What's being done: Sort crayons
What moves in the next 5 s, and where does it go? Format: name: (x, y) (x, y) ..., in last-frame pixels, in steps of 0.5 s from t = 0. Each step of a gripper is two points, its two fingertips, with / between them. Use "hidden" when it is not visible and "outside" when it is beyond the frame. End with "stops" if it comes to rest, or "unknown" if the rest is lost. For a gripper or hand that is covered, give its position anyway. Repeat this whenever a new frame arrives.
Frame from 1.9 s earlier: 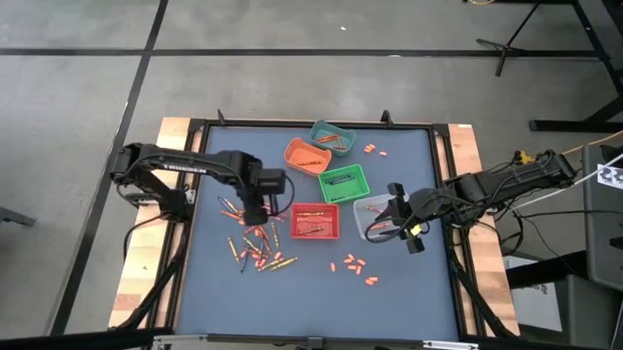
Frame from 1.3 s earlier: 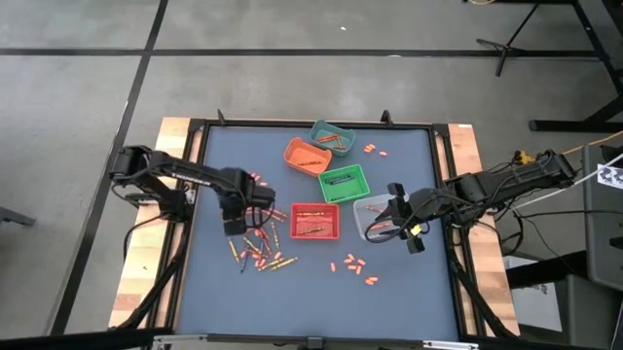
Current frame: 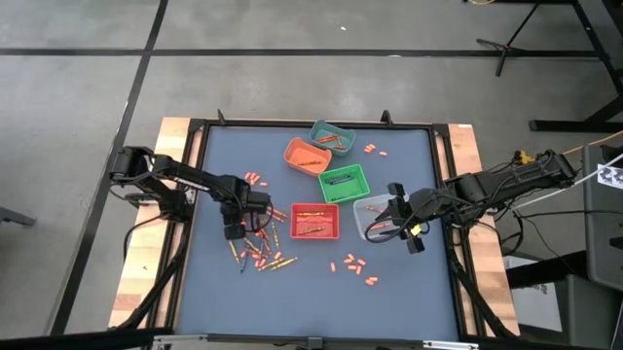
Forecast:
orange crayon: hidden hidden (230, 219) hidden hidden hidden hidden hidden hidden (312, 168) (312, 168)
robot's left gripper: (232, 214)/(232, 219) (231, 218)/(232, 223) (231, 220)/(231, 220) (245, 221)/(245, 221) (277, 204)/(277, 205) (309, 165)/(310, 166) (305, 143)/(305, 143) (302, 137)/(302, 137) (301, 135)/(303, 139) (298, 153)/(301, 157) (286, 199)/(287, 203)

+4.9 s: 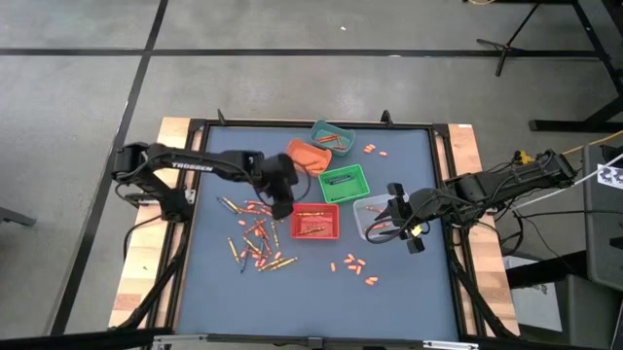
pink crayon: (258, 202) hidden hidden hidden hidden hidden (322, 184) (330, 195) (332, 200) stops
robot's left gripper: (292, 196)/(293, 200) (267, 197)/(268, 202) (257, 203)/(258, 207) (258, 204)/(259, 205) (263, 199)/(263, 200) (290, 190)/(290, 190) (326, 185)/(326, 186) (336, 196)/(336, 197) (337, 202)/(337, 203) stops
robot's right gripper: (380, 233)/(376, 221) (380, 233)/(376, 221) (380, 233)/(376, 221) (380, 233)/(376, 221) (380, 233)/(376, 221) (379, 234)/(375, 221) (372, 231)/(368, 217) (361, 216)/(359, 201) (339, 214)/(339, 198) (330, 211)/(331, 198) (331, 207)/(331, 206)

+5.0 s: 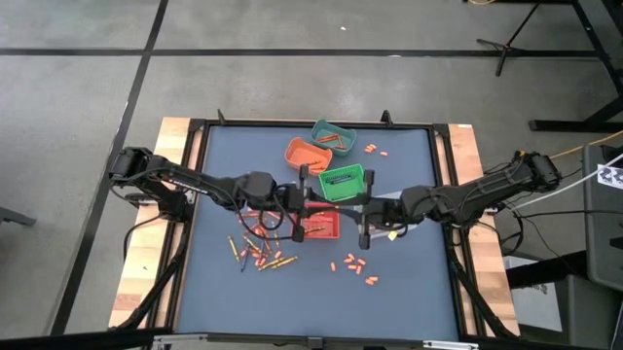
pink crayon: (333, 204) (348, 218) hidden hidden hidden hidden hidden hidden hidden hidden hidden
robot's left gripper: (336, 204)/(336, 206) (330, 207)/(329, 213) (328, 208)/(328, 214) (326, 209)/(325, 215) (301, 215)/(301, 221) (280, 219)/(280, 224) (271, 213)/(272, 217) (269, 212)/(270, 216) (270, 214)/(270, 215) (276, 212)/(276, 212) (293, 198)/(294, 198)
robot's right gripper: (331, 207)/(331, 206) (343, 217)/(343, 215) (369, 223)/(369, 221) (373, 225)/(373, 223) (374, 226)/(373, 224) (374, 226)/(373, 223) (374, 229)/(373, 220) (374, 229)/(373, 220) (379, 227)/(378, 218) (372, 224)/(372, 215) (358, 225)/(358, 214)

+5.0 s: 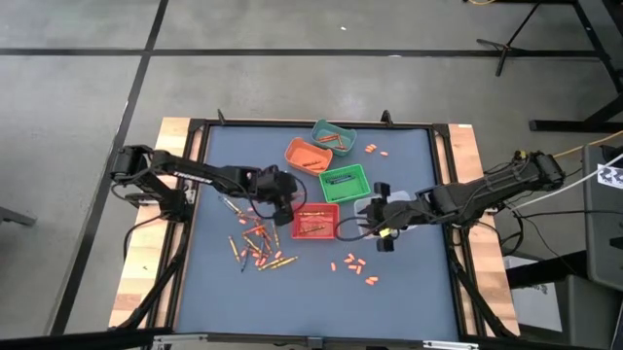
pink crayon: hidden (327, 192) (328, 197) (330, 204) (330, 208) (341, 213) hidden hidden hidden hidden (371, 210)
robot's left gripper: (293, 198)/(294, 198) (323, 192)/(323, 192) (333, 199)/(333, 200) (333, 208)/(333, 208) (333, 208)/(333, 208) (332, 206)/(332, 210) (326, 208)/(326, 213) (324, 205)/(324, 211) (292, 200)/(293, 204) (277, 201)/(278, 206) (271, 207)/(271, 211)
robot's right gripper: (358, 225)/(358, 214) (348, 210)/(350, 199) (341, 207)/(343, 196) (338, 215)/(338, 204) (338, 212)/(338, 209) (339, 211)/(339, 209) (357, 215)/(357, 214) (381, 214)/(381, 212) (387, 212)/(387, 211) stops

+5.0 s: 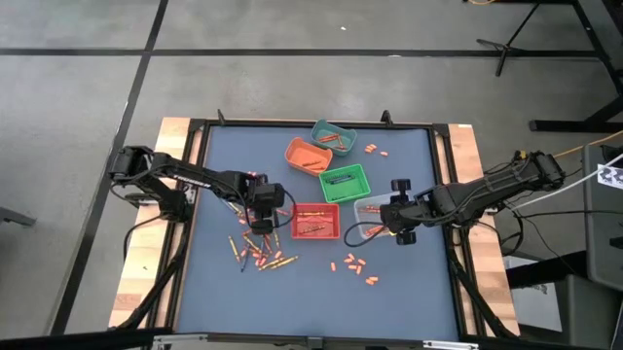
orange crayon: (277, 208) (276, 207) (278, 203) hidden (306, 148) stops
robot's left gripper: (271, 207)/(271, 211) (268, 206)/(269, 210) (269, 207)/(269, 207) (289, 179)/(289, 179) (302, 147)/(302, 148) (302, 154)/(302, 154) (302, 154)/(302, 154) (301, 152)/(302, 156) (295, 172)/(297, 176) (293, 233)/(294, 239) (298, 258)/(299, 264)

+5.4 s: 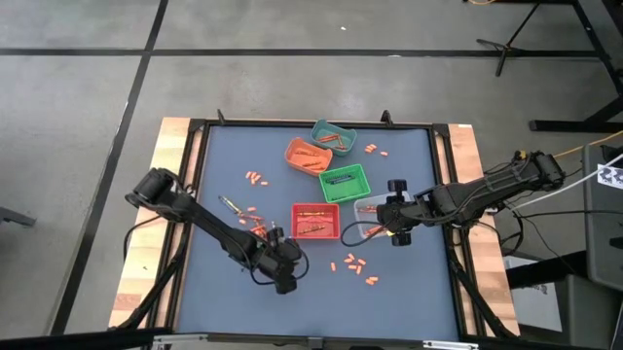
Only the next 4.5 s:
robot's left gripper: (297, 258)/(298, 263) (293, 257)/(294, 263) (293, 259)/(294, 262) (295, 262)/(295, 263) (317, 259)/(318, 260) (329, 230)/(329, 231) (326, 217)/(326, 218) (325, 217)/(326, 219) (324, 214)/(325, 220) (309, 217)/(310, 223)

